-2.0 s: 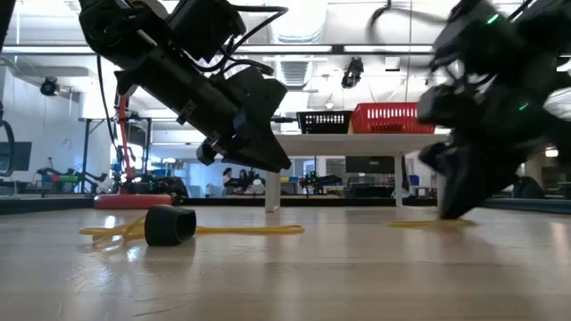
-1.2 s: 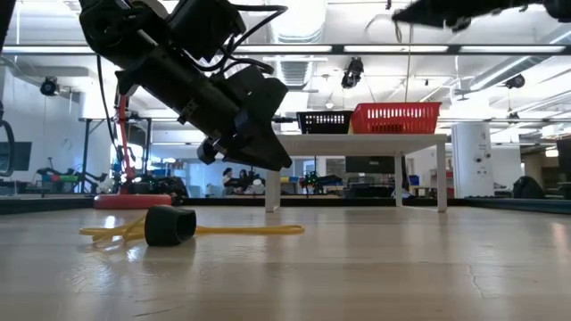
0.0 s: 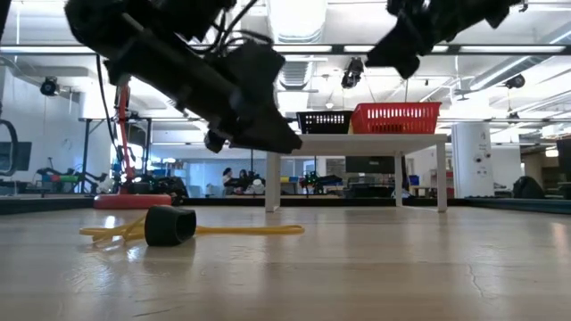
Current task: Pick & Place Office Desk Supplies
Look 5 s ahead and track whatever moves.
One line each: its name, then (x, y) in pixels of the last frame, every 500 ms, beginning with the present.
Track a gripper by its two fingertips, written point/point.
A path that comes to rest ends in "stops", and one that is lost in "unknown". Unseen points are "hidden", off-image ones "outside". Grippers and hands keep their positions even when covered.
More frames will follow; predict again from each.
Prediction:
black rolled strap: (170, 226) (136, 226) (170, 184) (292, 155) (350, 169) (354, 200) (347, 212) (366, 168) (375, 76) (400, 100) hidden
yellow rubber band: (234, 230) (227, 229) (203, 225) (285, 202) (322, 197) (323, 208) (321, 217) stops
robot's left gripper: (293, 150)/(301, 146) (184, 227)/(173, 229) (183, 190)/(182, 189) (306, 129)/(307, 128) (356, 186)/(360, 183) (346, 159)/(353, 149) (303, 196)/(311, 186) (298, 201)/(308, 191) (316, 178)/(329, 168) (319, 171)/(332, 163) (321, 157)/(333, 146)
robot's right gripper: (368, 58)/(367, 66) (382, 77)/(376, 84) (352, 104)/(349, 108) (386, 140)/(383, 143) (431, 194)/(430, 195) (395, 194)/(394, 196) (352, 222)/(346, 211) (376, 196)/(375, 196) (377, 70)/(377, 70) (404, 103)/(405, 103) (381, 79)/(382, 82)

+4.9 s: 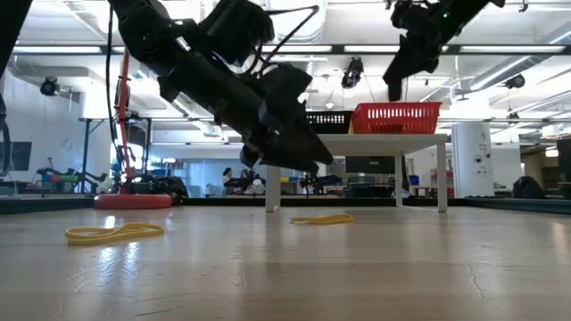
yellow rubber band: (322, 219) (322, 219) (322, 219) (322, 219) (322, 219) (322, 219) (347, 218) (371, 217) hidden hidden hidden
robot's left gripper: (319, 169)/(332, 160) (310, 120)/(324, 109) (309, 123)/(323, 113) (308, 123)/(322, 114) (290, 149)/(304, 141) (274, 161)/(289, 154) (278, 154)/(293, 146) (276, 157)/(292, 148) (275, 156)/(290, 149) (271, 154)/(287, 148) (268, 147)/(284, 139)
robot's right gripper: (385, 81)/(386, 84) (378, 90)/(380, 89) (384, 88)/(386, 88) (381, 90)/(385, 94) (371, 68)/(356, 78) (341, 191)/(327, 190) (336, 228)/(329, 226) (388, 171)/(387, 171) (375, 43)/(375, 43) (390, 96)/(391, 97) (360, 60)/(359, 64)

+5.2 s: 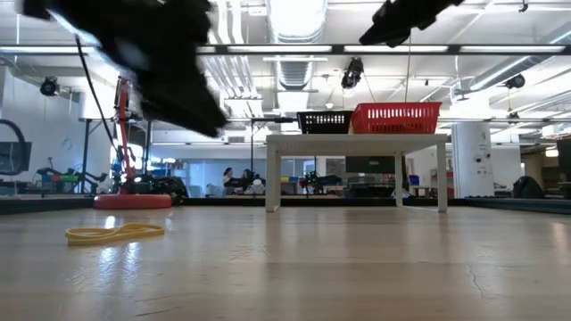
yellow rubber band: (114, 234) (114, 234) (147, 228) (293, 168) (338, 137) (315, 193) (296, 215) (310, 186) (325, 157) (334, 140) hidden
robot's left gripper: (228, 135)/(237, 125) (75, 221)/(76, 211) (149, 222)/(151, 224) (306, 110)/(306, 110) (342, 81)/(342, 81) (329, 135)/(331, 134) (280, 171)/(285, 170) (233, 167)/(239, 168) (234, 179)/(241, 175) (237, 174)/(245, 169) (238, 170)/(245, 167)
robot's right gripper: (368, 38)/(362, 43) (378, 90)/(373, 92) (390, 106)/(387, 107) (406, 132)/(402, 135) (403, 159)/(402, 161) (362, 178)/(362, 179) (313, 179)/(313, 182) (294, 222)/(303, 218) (305, 219)/(305, 219) (340, 63)/(340, 63) (382, 78)/(382, 78)

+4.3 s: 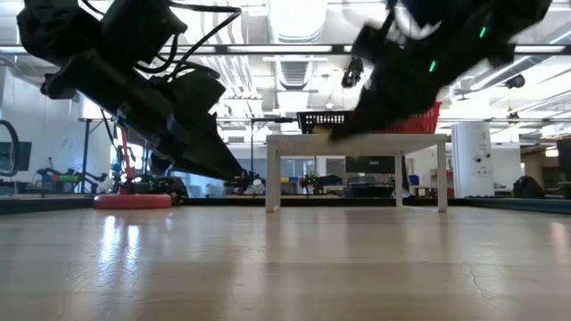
robot's left gripper: (235, 178)/(242, 173) (238, 171)/(245, 167) (241, 167)/(248, 163) (263, 140)/(271, 134) (272, 128)/(280, 120) (271, 129)/(279, 122) (268, 134)/(276, 127) (267, 137)/(275, 130) (264, 141)/(272, 135) (262, 143)/(271, 138) (230, 102)/(235, 94)
robot's right gripper: (329, 144)/(329, 144) (373, 51)/(373, 51) (382, 92)/(384, 93) (394, 44)/(392, 51) (431, 32)/(425, 40) (437, 79)/(430, 85) (461, 107)/(454, 113) (469, 46)/(460, 52) (481, 59)/(471, 64) (479, 68)/(469, 72) (479, 68)/(468, 73)

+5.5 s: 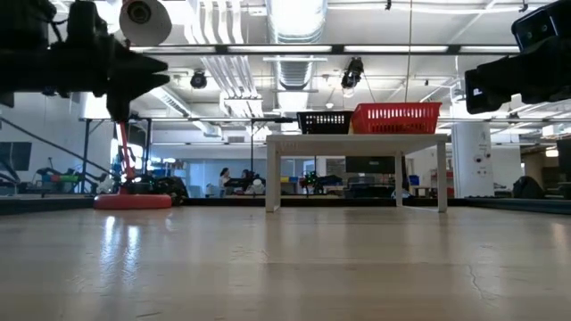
robot's left gripper: (172, 75)/(170, 64) (148, 83)/(141, 72) (131, 70)/(118, 60) (132, 71)/(119, 60) (132, 71)/(119, 60) (132, 72)/(120, 63) (131, 70)/(131, 70) stops
robot's right gripper: (478, 72)/(468, 76) (478, 72)/(468, 77) (477, 74)/(468, 78) (477, 74)/(468, 78) (476, 74)/(468, 78) (476, 74)/(468, 78) (476, 75)/(468, 78) (476, 74)/(468, 77) (470, 64)/(468, 65) (466, 66)/(465, 66) (464, 72)/(464, 72)

